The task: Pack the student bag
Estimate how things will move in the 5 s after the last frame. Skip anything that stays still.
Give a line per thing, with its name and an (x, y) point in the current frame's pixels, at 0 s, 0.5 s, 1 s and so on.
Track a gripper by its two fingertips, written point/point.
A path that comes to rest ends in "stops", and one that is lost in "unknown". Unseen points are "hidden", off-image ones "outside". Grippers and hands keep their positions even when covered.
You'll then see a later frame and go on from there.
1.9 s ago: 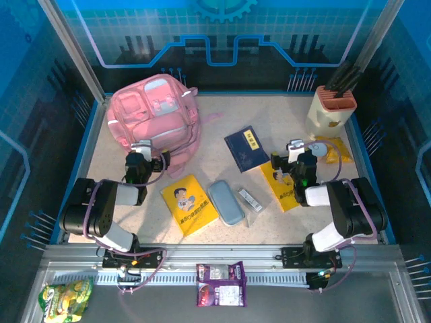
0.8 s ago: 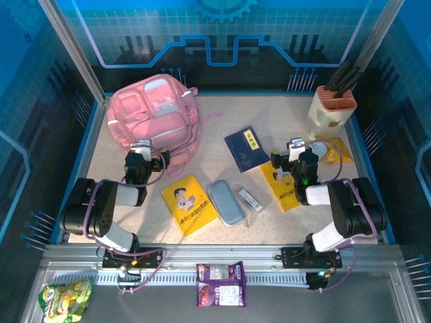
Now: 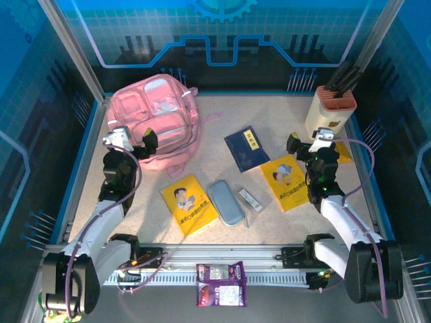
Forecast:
pink backpack: (154, 122) (154, 122) (154, 122) (154, 122) (154, 122) (154, 121) (161, 121) (175, 125) (181, 135) stops
robot's left gripper: (125, 133)/(149, 130) (141, 151)/(159, 139) (184, 177)/(203, 163) (184, 166)/(195, 146) (183, 163)/(188, 142) (184, 155)/(186, 150) (187, 148)/(188, 146) (171, 165)/(173, 164) (156, 174)/(166, 167) (162, 171)/(177, 161) (170, 178)/(183, 166)
robot's right gripper: (295, 135)/(320, 138) (282, 140)/(303, 145) (241, 162)/(263, 160) (234, 155)/(256, 154) (231, 156)/(252, 154) (231, 155)/(253, 153) (231, 152)/(253, 149) (218, 160)/(240, 155) (209, 163)/(231, 161) (205, 146)/(224, 148) (204, 140)/(218, 143)

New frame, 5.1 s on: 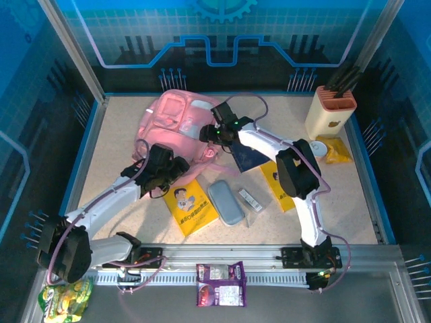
pink backpack: (181, 137) (184, 133) (187, 129) (217, 127) (218, 126) (217, 124) (218, 122) (218, 121) stops
robot's left gripper: (172, 179)/(185, 168) (177, 189)/(189, 178) (169, 179)/(178, 169) (173, 143)/(183, 135) (191, 162)/(204, 158) (193, 172)/(206, 168) (193, 172)/(206, 169) (204, 174)/(215, 173) (213, 161)/(225, 163) (218, 149)/(228, 151) (218, 146)/(228, 149)
robot's right gripper: (203, 138)/(217, 141) (205, 139)/(207, 139) (209, 131)/(209, 131) (220, 140)/(220, 140) (221, 144)/(228, 147) (215, 163)/(229, 172) (223, 157)/(230, 163) (228, 153)/(229, 153) (228, 147)/(228, 148) (227, 142)/(227, 143) (227, 139)/(227, 140)

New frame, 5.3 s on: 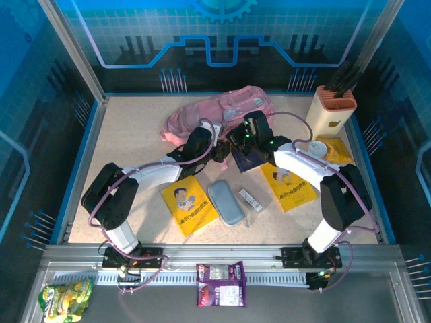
pink backpack: (220, 118) (218, 119) (213, 120) (196, 122) (193, 128) (193, 126) (193, 119) (189, 122) stops
robot's left gripper: (223, 144)/(228, 145) (215, 147)/(215, 147) (199, 152)/(200, 152) (211, 156)/(212, 156) (212, 158)/(212, 158) (213, 158)/(213, 158) (193, 163)/(193, 163) (197, 162)/(197, 162) (202, 160)/(202, 160) (205, 160)/(205, 160) (189, 164)/(189, 164)
robot's right gripper: (227, 137)/(228, 138) (228, 140)/(228, 140) (229, 136)/(229, 136) (231, 118)/(238, 123) (220, 142)/(229, 153) (213, 145)/(214, 146) (215, 131)/(216, 132) (219, 120)/(227, 126) (213, 140)/(227, 151) (210, 149)/(213, 152) (215, 142)/(215, 143)

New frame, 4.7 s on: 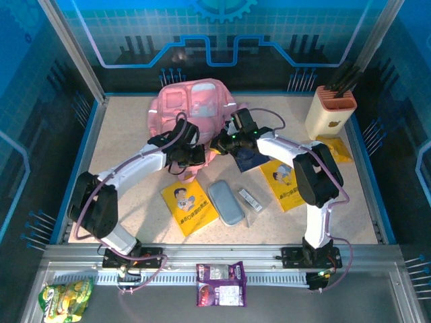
pink backpack: (190, 122) (187, 124) (185, 125) (184, 126) (185, 126) (184, 124) (183, 122) (182, 120) (182, 119) stops
robot's left gripper: (202, 160)/(202, 160) (188, 165)/(188, 165) (195, 166)/(196, 166) (207, 165)/(207, 165) (210, 166)/(210, 166) (206, 165)/(206, 165) (186, 165)/(186, 165) (168, 161)/(169, 161) (159, 159)/(159, 159) (155, 151)/(155, 151) (152, 144)/(153, 144)
robot's right gripper: (210, 148)/(211, 149) (218, 138)/(218, 138) (222, 130)/(232, 135) (212, 149)/(226, 159) (214, 154)/(221, 159) (216, 152)/(216, 153) (222, 139)/(222, 139) (223, 136)/(223, 136) (222, 137)/(223, 137) (221, 142)/(221, 142) (213, 144)/(214, 144)

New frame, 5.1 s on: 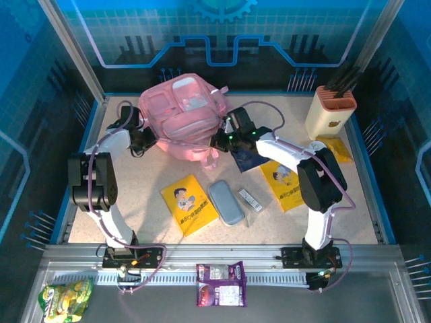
gray-blue pencil case: (226, 203) (226, 203) (226, 203) (226, 203) (231, 200) (234, 199) (234, 199) (234, 199) (236, 198) stops
robot's left gripper: (151, 144)/(152, 144) (137, 146)/(148, 139) (151, 177)/(164, 168) (163, 207)/(176, 198) (167, 209)/(179, 200) (169, 210)/(180, 202) (172, 210)/(181, 203) (176, 209)/(184, 203) (177, 209)/(184, 203) (175, 208)/(182, 202) (172, 210)/(179, 204)
robot's right gripper: (211, 145)/(211, 145) (200, 150)/(209, 153) (210, 168)/(222, 168) (201, 207)/(212, 202) (207, 209)/(220, 202) (199, 206)/(213, 199) (193, 208)/(207, 203) (190, 210)/(202, 206) (200, 200)/(214, 196) (201, 203)/(216, 197) (196, 205)/(210, 201)

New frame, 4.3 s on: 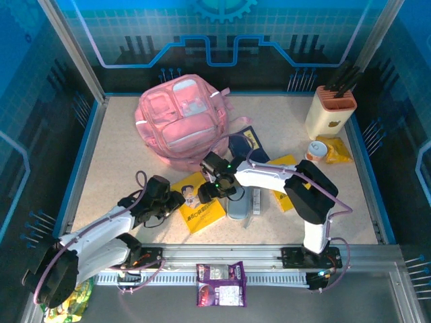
yellow book with cartoon cover: (197, 202) (194, 202) (192, 202) (191, 199) (195, 181) (200, 163) (205, 146) (212, 136) (215, 136) (221, 133) (224, 129)
robot's left gripper: (175, 207)/(183, 201) (174, 209)/(181, 203) (172, 211)/(179, 205) (171, 211)/(178, 205) (172, 201)/(181, 193) (173, 171)/(185, 162) (198, 156)/(205, 147) (206, 151)/(210, 143) (207, 152)/(209, 149) (214, 146)/(214, 145) (216, 143)/(217, 141)
robot's right gripper: (205, 200)/(221, 194) (197, 205)/(211, 200) (193, 200)/(204, 197) (195, 202)/(199, 201) (197, 194)/(199, 194) (213, 163)/(215, 163) (219, 141)/(219, 141) (225, 141)/(226, 141) (228, 142)/(229, 142) (230, 138)/(239, 146) (233, 137)/(237, 145)

